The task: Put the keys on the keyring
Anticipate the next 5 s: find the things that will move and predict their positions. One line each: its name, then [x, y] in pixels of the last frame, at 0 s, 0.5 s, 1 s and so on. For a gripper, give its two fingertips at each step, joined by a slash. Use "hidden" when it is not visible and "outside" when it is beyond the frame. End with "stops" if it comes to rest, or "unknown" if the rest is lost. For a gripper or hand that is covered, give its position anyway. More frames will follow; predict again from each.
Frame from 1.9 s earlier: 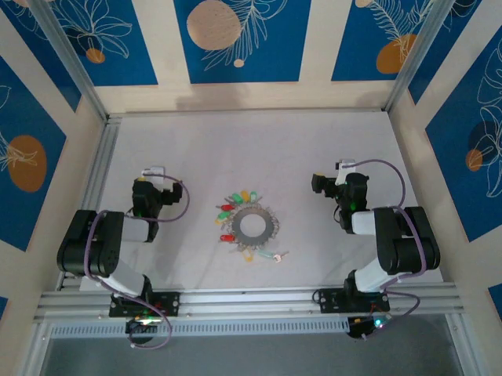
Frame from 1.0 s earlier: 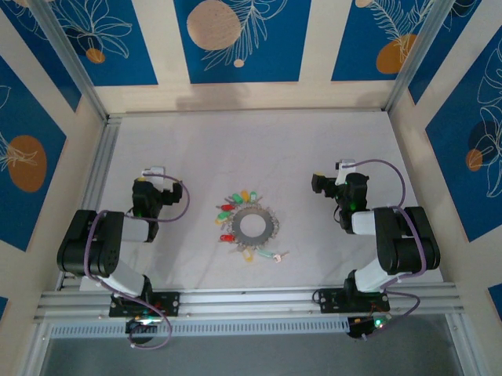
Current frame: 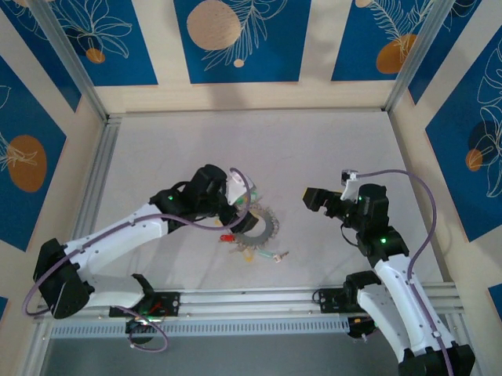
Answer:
large metal keyring with tagged keys: [249, 224] [249, 224] [249, 224] [249, 224] [249, 224] [249, 224] [258, 220] [264, 217] stops
robot's left gripper: [238, 193]/[255, 216] [257, 225]/[265, 243] [269, 224]/[274, 236] [268, 228]/[272, 240] [267, 232]/[272, 245] [267, 236]/[270, 243] [271, 237]/[271, 237] [268, 232]/[268, 232] [265, 233]/[265, 233] [261, 227]/[264, 232] [258, 228]/[261, 234]
robot's right gripper: [306, 190]/[327, 192] [307, 201]/[326, 207] [316, 199]/[333, 207] [317, 200]/[333, 207] [318, 200]/[333, 207] [319, 199]/[334, 206] [319, 200]/[334, 207] [319, 200]/[334, 207] [319, 201]/[334, 207] [318, 203]/[333, 210] [317, 206]/[332, 212]

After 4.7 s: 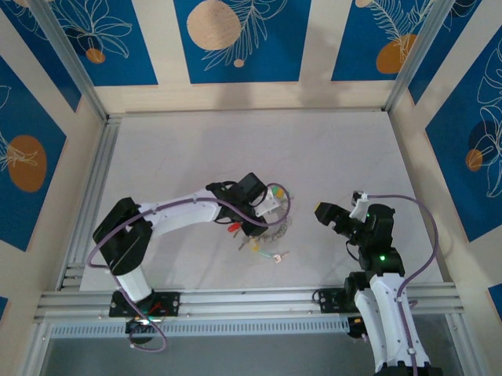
robot's left gripper: [260, 223]/[263, 229] [259, 231]/[262, 237] [259, 239]/[262, 244] [259, 234]/[262, 239] [260, 237]/[263, 242] [262, 241]/[264, 245] [263, 243]/[263, 243] [262, 237]/[262, 237] [267, 227]/[272, 234] [263, 229]/[267, 235] [262, 231]/[267, 237]

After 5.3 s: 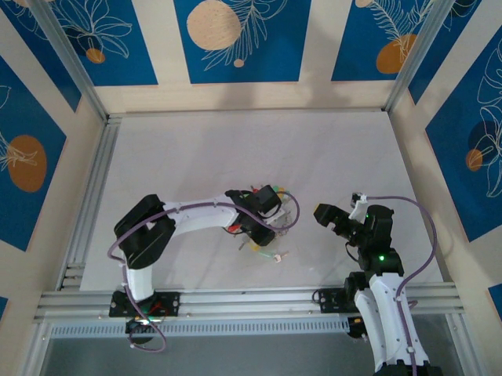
large metal keyring with tagged keys: [264, 217] [264, 217] [264, 217] [264, 217] [264, 217] [262, 224] [259, 236] [255, 230] [250, 234] [256, 242] [250, 245]
key with light blue tag: [272, 255] [272, 255] [272, 255] [272, 255] [272, 255] [272, 255] [272, 255] [272, 262] stops
robot's left gripper: [261, 233]/[268, 240] [266, 233]/[270, 238] [267, 236]/[270, 238] [265, 235]/[269, 239] [267, 236]/[267, 237] [263, 227]/[263, 227] [253, 217]/[253, 217] [251, 213]/[251, 213] [246, 210]/[246, 210] [248, 218]/[248, 218] [248, 219]/[248, 219]
robot's right gripper: [316, 207]/[332, 214] [316, 207]/[332, 214] [317, 207]/[333, 214] [317, 207]/[333, 214] [317, 206]/[333, 214] [316, 207]/[331, 212] [308, 210]/[317, 204] [274, 217]/[278, 207] [261, 217]/[264, 209] [252, 225]/[253, 218] [250, 225]/[250, 224]

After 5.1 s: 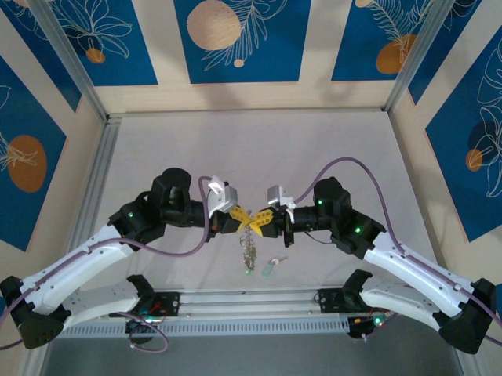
robot's left gripper: [248, 219]/[248, 219] [243, 210]/[245, 221] [240, 210]/[242, 221] [242, 214]/[243, 220] [243, 216]/[244, 223] [245, 217]/[246, 224] [247, 222]/[248, 224] [248, 225]/[248, 225] [246, 221]/[246, 221] stops
robot's right gripper: [250, 225]/[250, 224] [252, 226]/[252, 225] [249, 220]/[249, 219] [249, 223]/[249, 223] [248, 224]/[248, 223] [247, 224]/[247, 223] [249, 224]/[249, 224] [250, 226]/[250, 226] [248, 225]/[249, 220] [254, 222]/[255, 215] [255, 223]/[256, 216]

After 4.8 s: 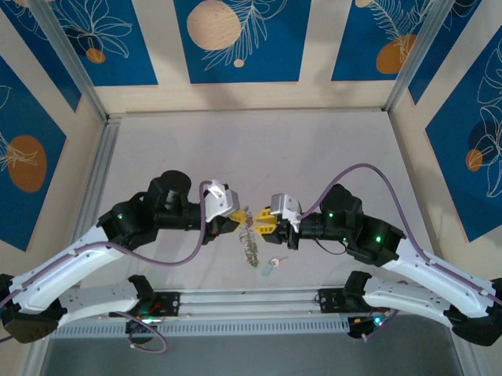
large metal keyring with tagged keys: [249, 239] [249, 240] [243, 244] [231, 242] [227, 240] [228, 236] [227, 233] [225, 236] [225, 237] stops
key with light blue tag: [272, 266] [272, 266] [272, 266] [272, 266] [272, 266] [272, 266] [272, 266] [271, 264] [268, 260] [265, 257] [260, 255]
robot's left gripper: [245, 218]/[245, 218] [246, 220]/[246, 220] [243, 219]/[243, 219] [229, 219]/[229, 219] [224, 216]/[224, 216] [220, 212]/[220, 212] [219, 210]/[219, 210] [219, 210]/[219, 210] [219, 210]/[219, 210] [218, 210]/[218, 210] [219, 215]/[219, 215]
robot's right gripper: [254, 228]/[255, 220] [252, 217]/[253, 213] [261, 219]/[268, 205] [287, 257]/[302, 254] [274, 264]/[287, 257] [264, 261]/[272, 255] [270, 266]/[277, 261] [270, 263]/[273, 261] [274, 259]/[275, 259] [267, 255]/[267, 255] [264, 259]/[264, 258]

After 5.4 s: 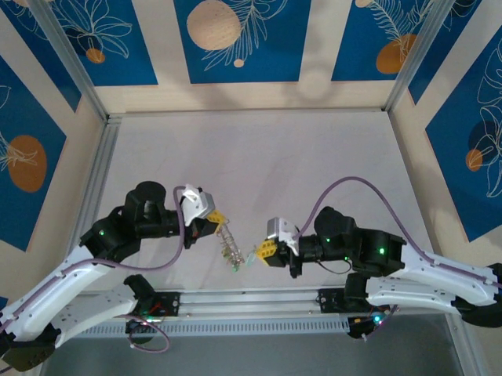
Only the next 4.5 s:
large metal keyring with tagged keys: [230, 245] [220, 231] [215, 235] [213, 231] [219, 234] [217, 231] [214, 227] [218, 231] [224, 236] [225, 236]
key with light blue tag: [253, 256] [271, 240] [269, 257] [263, 256] [263, 257] [263, 257] [261, 257] hidden hidden hidden
robot's left gripper: [224, 219]/[224, 219] [215, 212]/[215, 212] [210, 211]/[210, 211] [209, 209]/[209, 209] [208, 208]/[208, 208] [206, 207]/[206, 207] [206, 206]/[206, 206] [206, 206]/[206, 206] [218, 214]/[218, 214] [217, 211]/[217, 211]
robot's right gripper: [257, 253]/[257, 253] [274, 235]/[274, 235] [264, 249]/[265, 249] [256, 250]/[260, 246] [254, 257]/[262, 247] [253, 254]/[260, 246] [255, 251]/[257, 249] [257, 247]/[257, 247] [256, 249]/[256, 249] [265, 218]/[265, 218]

